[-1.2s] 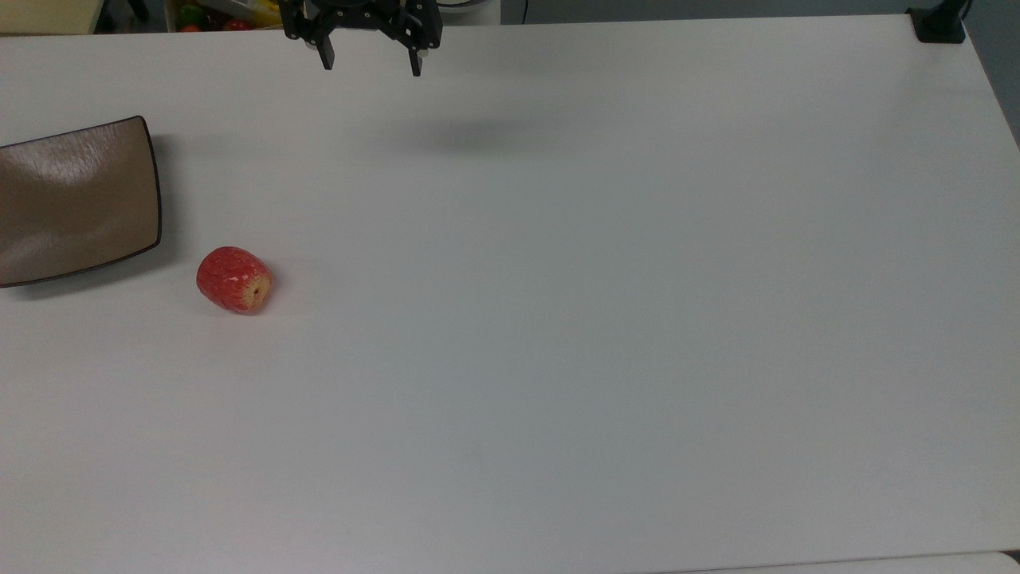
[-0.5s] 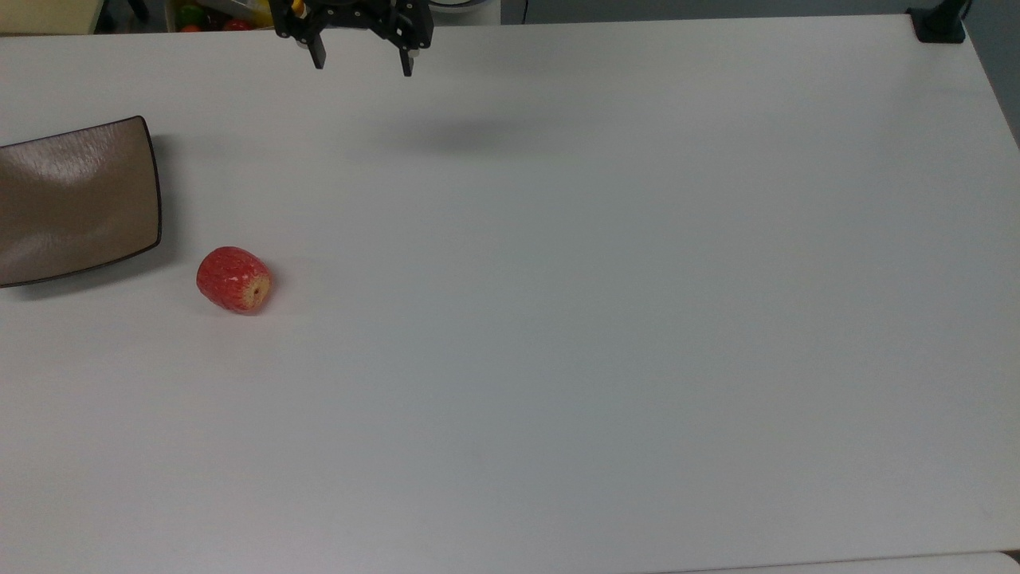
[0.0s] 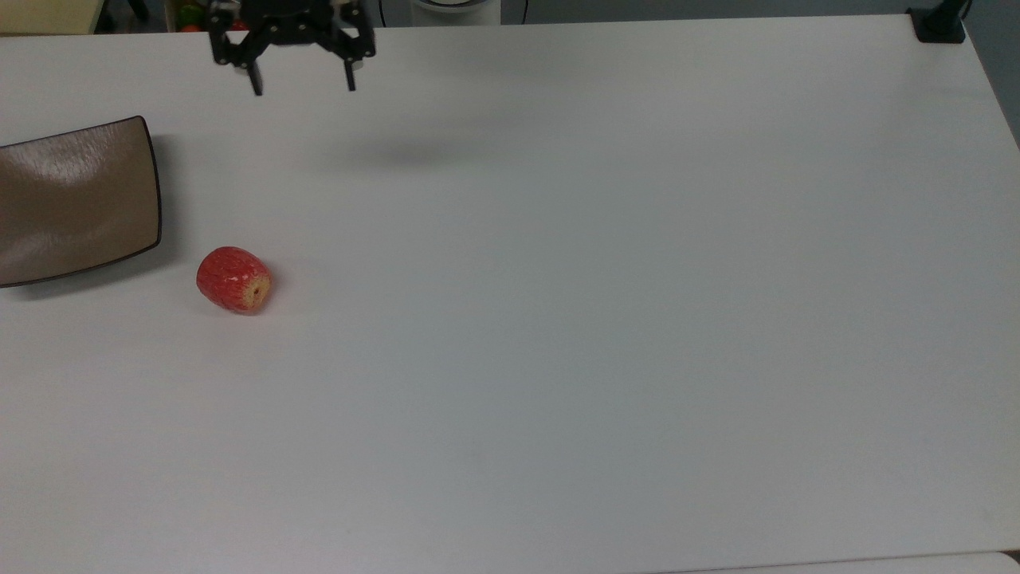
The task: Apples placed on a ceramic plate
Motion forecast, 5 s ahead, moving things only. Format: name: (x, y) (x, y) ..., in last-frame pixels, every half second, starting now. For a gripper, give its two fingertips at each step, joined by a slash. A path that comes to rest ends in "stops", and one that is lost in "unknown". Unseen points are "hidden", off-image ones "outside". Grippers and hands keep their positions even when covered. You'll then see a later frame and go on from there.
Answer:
red apple: (234, 281) (234, 281) (234, 281) (234, 281) (234, 281) (234, 281) (223, 279) (173, 253) (94, 207) (47, 173) (81, 190)
gripper: (263, 91)/(347, 87) (199, 155)/(279, 138) (184, 217)/(254, 192) (190, 249)/(256, 222) (195, 276)/(259, 247) (204, 289)/(260, 262) (207, 290)/(251, 268) (147, 265)/(201, 249) (60, 206)/(121, 198) (29, 181)/(113, 174) (33, 181)/(117, 174)

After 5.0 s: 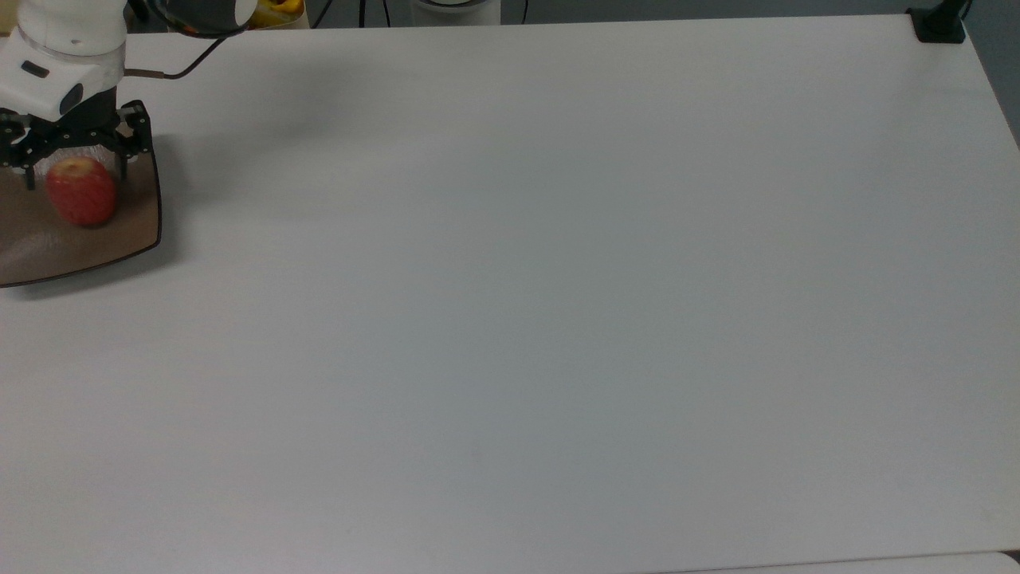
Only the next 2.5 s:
gripper: (32, 182)/(116, 175) (79, 152)/(161, 154) (153, 108)/(233, 121) (283, 106)/(362, 118) (373, 103)/(453, 108) (356, 77)/(437, 79)

